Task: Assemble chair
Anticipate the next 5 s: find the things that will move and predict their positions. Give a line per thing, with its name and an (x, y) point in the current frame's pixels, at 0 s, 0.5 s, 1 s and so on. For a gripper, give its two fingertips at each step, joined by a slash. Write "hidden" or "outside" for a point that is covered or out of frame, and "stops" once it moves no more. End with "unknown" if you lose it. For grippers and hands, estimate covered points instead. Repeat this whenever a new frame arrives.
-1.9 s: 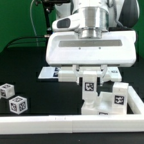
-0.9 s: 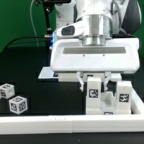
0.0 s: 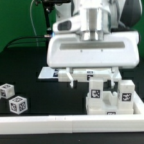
white chair leg: (96, 94) (96, 94) (96, 94) (95, 94) (96, 95) (99, 95) (100, 95) (100, 95) (100, 95) (102, 95) (102, 98)
white chair seat: (110, 105) (110, 105) (110, 105) (110, 105) (111, 105) (113, 106) (113, 106) (113, 106) (114, 106) (116, 107) (116, 107)
white chair leg: (126, 95) (126, 95) (126, 95) (126, 95) (128, 95) (130, 97) (130, 97) (130, 97) (131, 97) (134, 97) (133, 98)
gripper: (78, 89)/(108, 89) (82, 84)/(112, 83) (81, 86)/(110, 85) (89, 86)/(102, 85) (95, 86)/(104, 88) (95, 85)/(105, 88) (89, 84)/(118, 85) (87, 87)/(111, 84) (93, 85)/(106, 85) (100, 85)/(108, 88) (97, 84)/(111, 89)

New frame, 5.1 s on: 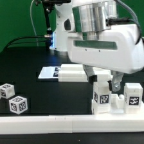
gripper: (94, 84)/(114, 89) (88, 87)/(117, 88) (92, 91)/(110, 91) (97, 90)/(109, 92) (105, 90)/(109, 94) (98, 88)/(119, 95) (91, 90)/(120, 93) (95, 92)/(114, 93) (99, 91)/(110, 94) (102, 90)/(105, 95) (94, 90)/(112, 98)

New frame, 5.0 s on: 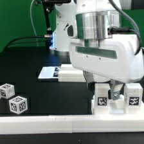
gripper: (94, 90)/(112, 98) (89, 92)/(117, 96) (95, 93)/(111, 95) (99, 92)/(107, 96) (101, 91)/(101, 97) (101, 89)/(100, 96) (101, 82)/(102, 94) (97, 78)/(108, 86) (92, 77)/(113, 83) (87, 79)/(115, 80) (83, 77)/(111, 76)

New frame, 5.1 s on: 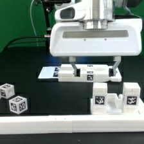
white chair leg: (100, 99) (100, 99) (100, 99) (100, 99) (99, 97) (97, 92) (94, 88) (93, 84) (92, 81) (94, 89) (91, 96)
white chair seat: (115, 107) (115, 107) (115, 107) (115, 107) (113, 105) (111, 102) (108, 98) (106, 91) (105, 81) (105, 80) (101, 81)
white chair leg: (131, 98) (131, 98) (131, 98) (131, 98) (130, 97) (128, 93) (126, 89) (124, 85) (124, 81) (124, 88) (119, 96)
gripper: (81, 76)/(110, 76) (76, 85)/(104, 87) (82, 98)/(109, 99) (85, 104)/(112, 105) (86, 108)/(108, 109) (92, 108)/(95, 108) (89, 106)/(91, 106) (86, 84)/(87, 84) (84, 79)/(85, 79) (85, 77)/(87, 77) (84, 80)/(85, 80)

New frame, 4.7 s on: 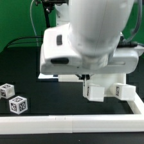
white chair leg: (95, 92) (88, 98) (94, 99) (93, 101) (92, 101) stops
white chair seat: (104, 79) (99, 83) (105, 84) (108, 84) stops
white chair leg: (124, 91) (116, 99) (121, 101) (120, 103) (118, 104) stops
gripper: (84, 78)/(85, 78) (81, 81)/(82, 81) (87, 83)/(89, 83) (90, 85)/(91, 85) (76, 81)/(98, 83) (67, 65)/(95, 65) (79, 44)/(104, 44) (81, 49)/(106, 49) (85, 55)/(106, 57) (83, 58)/(100, 61) (88, 60)/(100, 63)

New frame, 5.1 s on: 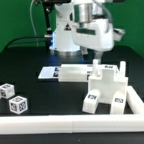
white chair backrest: (90, 73) (90, 73) (90, 73) (90, 73) (90, 73) (90, 73) (90, 73) (83, 71) (76, 69) (69, 65) (74, 57)
gripper: (86, 61)/(95, 64) (81, 69)/(83, 74) (86, 72)/(89, 77) (84, 72)/(88, 77) (82, 70)/(86, 75) (80, 72)/(84, 78) (81, 76)/(86, 83) (81, 79)/(83, 82) (73, 75)/(77, 77) (69, 74)/(76, 76) (78, 63)/(86, 63)

